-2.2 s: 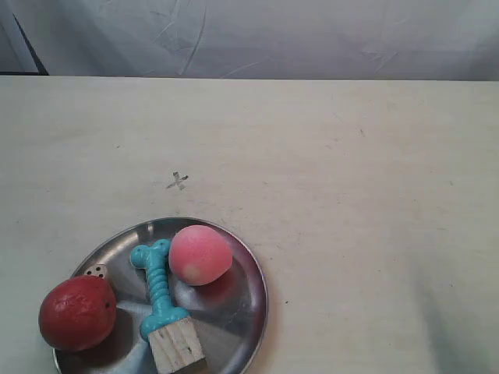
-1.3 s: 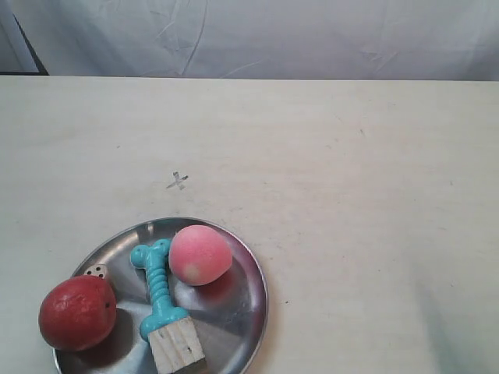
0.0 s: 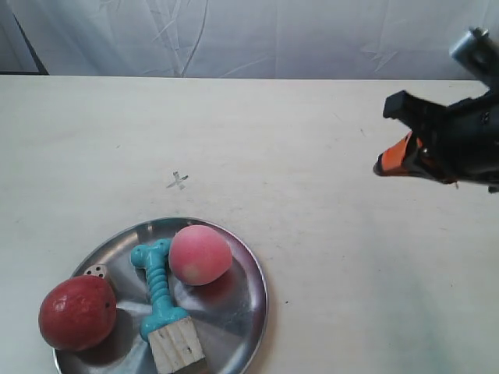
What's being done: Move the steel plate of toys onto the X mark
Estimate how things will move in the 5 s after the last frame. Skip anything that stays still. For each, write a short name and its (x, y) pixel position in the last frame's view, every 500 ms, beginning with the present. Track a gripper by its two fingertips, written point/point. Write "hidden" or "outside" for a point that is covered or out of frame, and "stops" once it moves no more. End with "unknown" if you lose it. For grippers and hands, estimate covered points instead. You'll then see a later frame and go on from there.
round steel plate: (161, 309) (161, 309) (161, 309) (161, 309) (161, 309) (161, 309) (163, 309) (164, 311) (161, 308) (155, 300) (157, 284)
red toy apple: (77, 312) (77, 312) (77, 312) (77, 312) (77, 312) (77, 312) (79, 314) (80, 316) (76, 321) (71, 331) (95, 310)
pink toy peach: (200, 255) (200, 255) (200, 255) (200, 255) (200, 255) (200, 255) (202, 255) (203, 256) (201, 254) (196, 247) (199, 226)
teal toy bone: (159, 289) (159, 289) (159, 289) (159, 289) (159, 289) (159, 289) (161, 290) (162, 291) (159, 288) (153, 280) (159, 258)
wooden cube: (178, 351) (178, 351) (178, 351) (178, 351) (178, 351) (178, 351) (178, 352) (178, 353) (175, 352) (170, 349) (173, 313)
small wooden die: (97, 278) (97, 278) (97, 278) (97, 278) (97, 278) (97, 278) (99, 279) (101, 281) (98, 279) (93, 272) (103, 249)
robot's left gripper: outside (63, 198)/(64, 198) (71, 236)/(93, 230) (82, 247)/(104, 246) (83, 256)/(103, 261) (89, 253)/(110, 257) (101, 258)/(122, 266) (109, 260)/(113, 263) (98, 268)/(103, 270) (91, 248)/(95, 250) (106, 230)/(110, 232)
robot's right gripper: (387, 175)/(387, 175) (316, 262)/(317, 262) (283, 305)/(321, 314) (247, 356)/(290, 367) (231, 368)/outside (214, 362)/outside (214, 364)/outside (233, 372)/outside outside (225, 365)/(236, 370) (225, 331)/(231, 335)

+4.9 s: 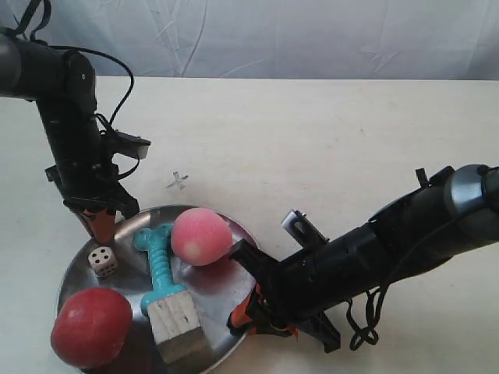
round steel plate: (159, 292) (159, 234) (167, 182) (176, 192) (188, 191) (183, 193) stops
red toy apple: (91, 327) (104, 246) (115, 185) (136, 189) (142, 198) (130, 194) (144, 190) stops
pink toy peach: (201, 236) (198, 181) (199, 137) (200, 146) (209, 144) (202, 146) (204, 151) (204, 150) stops
teal toy bone: (160, 269) (160, 209) (165, 162) (171, 173) (180, 174) (175, 176) stops
wooden cube: (177, 326) (176, 259) (187, 205) (200, 207) (211, 206) (206, 207) stops
small wooden die: (103, 261) (106, 202) (112, 153) hidden hidden hidden hidden hidden hidden hidden hidden
robot's left gripper: (104, 240)/(108, 243) (104, 182)/(109, 186) (116, 142)/(121, 145) (118, 161)/(123, 164) (123, 167)/(146, 176) (106, 145)/(131, 156) (74, 112)/(98, 121) (34, 59)/(35, 59) (3, 85)/(4, 85) outside outside
robot's right gripper: (227, 341)/(234, 346) (211, 282)/(216, 286) (227, 205)/(231, 209) (234, 210)/(238, 213) (235, 194)/(252, 208) (242, 201)/(260, 213) (279, 199)/(300, 205) (363, 128)/(363, 128) (450, 176)/(450, 176) (482, 216)/(482, 216) (478, 217)/(478, 217)

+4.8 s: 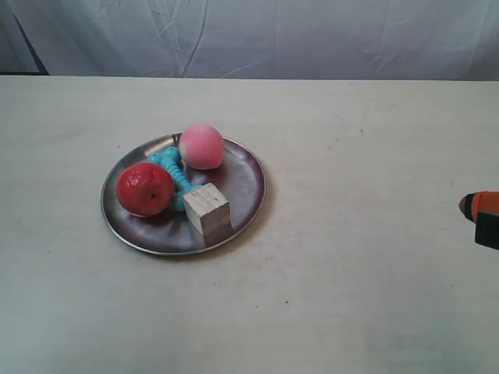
robot's right gripper: (478, 217)/(479, 217) (478, 217)/(478, 217) (476, 217)/(477, 217) (476, 217)/(477, 217) outside outside outside outside stops

